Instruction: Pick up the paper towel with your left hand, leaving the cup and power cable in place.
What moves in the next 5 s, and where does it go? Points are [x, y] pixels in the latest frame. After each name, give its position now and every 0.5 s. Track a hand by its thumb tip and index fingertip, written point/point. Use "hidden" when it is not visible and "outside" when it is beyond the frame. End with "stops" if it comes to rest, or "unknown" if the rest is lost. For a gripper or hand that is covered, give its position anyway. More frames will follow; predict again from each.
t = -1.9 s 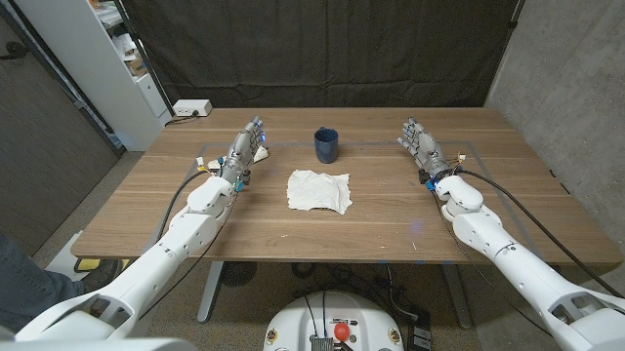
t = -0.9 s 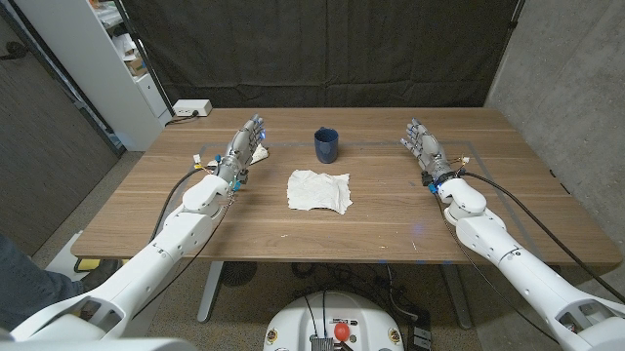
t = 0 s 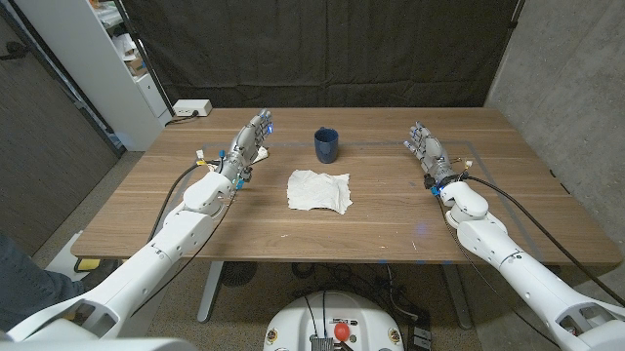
left robot hand: [258, 118]/[264, 110] [262, 117]/[267, 108] [267, 116]/[271, 108] [273, 115]/[275, 109] [278, 115]/[279, 110] [284, 117]/[282, 110] [288, 119]/[284, 111] [293, 123]/[287, 112] [298, 129]/[292, 115] [303, 134]/[296, 117] [310, 138]/[301, 119]

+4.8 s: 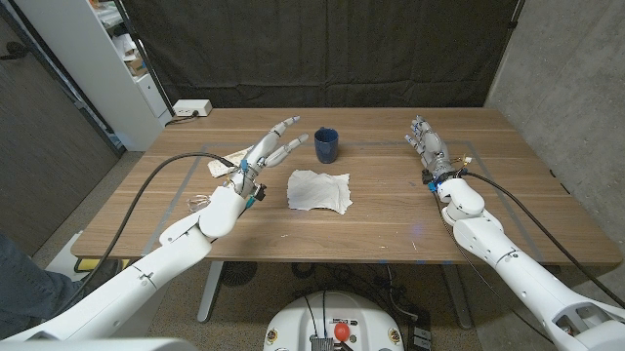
left robot hand: [307, 137]/[299, 118] [313, 141]/[304, 121] [317, 149]/[307, 125] [320, 156]/[310, 129] [322, 161]/[315, 133] [324, 166]/[318, 137] [326, 171]/[320, 142] [327, 176]/[322, 147] [328, 181]/[325, 153] [329, 186]/[327, 159] [330, 190]/[326, 162]

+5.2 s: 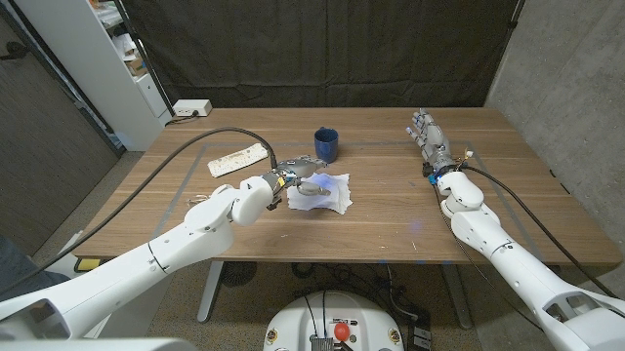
left robot hand: [330, 192]/[326, 164] [334, 198]/[332, 171] [336, 201]/[334, 175] [337, 204]/[336, 180] [336, 206]/[336, 182] [336, 207]/[336, 185] [332, 205]/[335, 186] [329, 201]/[333, 185] [327, 198]/[332, 185] [325, 195]/[331, 185] [324, 192]/[329, 183]

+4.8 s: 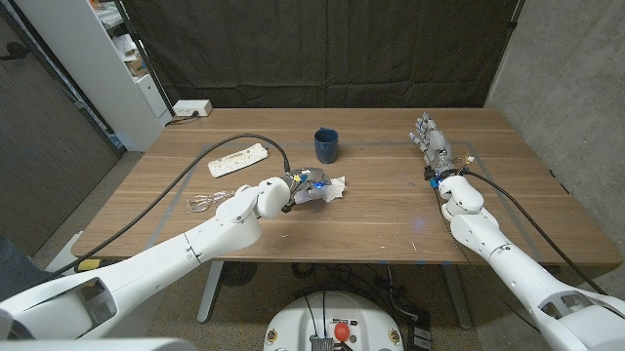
white paper towel: [316, 190] [314, 191] [312, 190] [312, 184] [315, 178] [316, 175] [316, 170] [316, 166] [316, 161] [316, 155] [315, 150]
left robot hand: [324, 193]/[330, 184] [324, 190]/[328, 182] [324, 187]/[327, 180] [323, 182]/[326, 175] [324, 177]/[326, 171] [323, 175]/[325, 167] [323, 170]/[324, 162] [322, 165]/[324, 158] [322, 159]/[323, 152] [320, 153]/[322, 146] [318, 147]/[321, 139]
right robot hand: [429, 123]/[425, 113] [429, 121]/[426, 111] [430, 119]/[426, 110] [430, 118]/[426, 108] [431, 116]/[427, 106] [432, 115]/[428, 105] [432, 114]/[428, 104] [433, 112]/[429, 102] stops

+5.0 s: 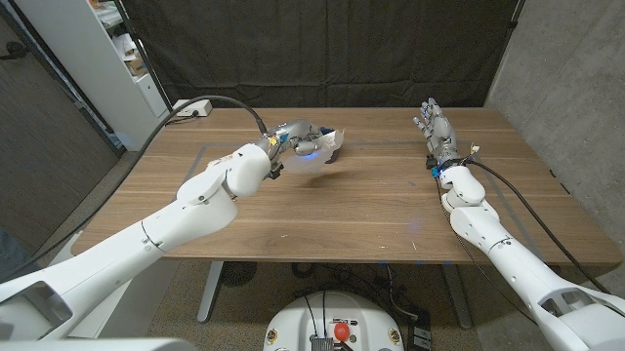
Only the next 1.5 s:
white paper towel: [315, 150] [316, 146] [318, 141] [319, 136]
left robot hand: [318, 147]/[321, 139] [319, 141]/[321, 133] [320, 134]/[322, 126] [322, 129]/[323, 121]

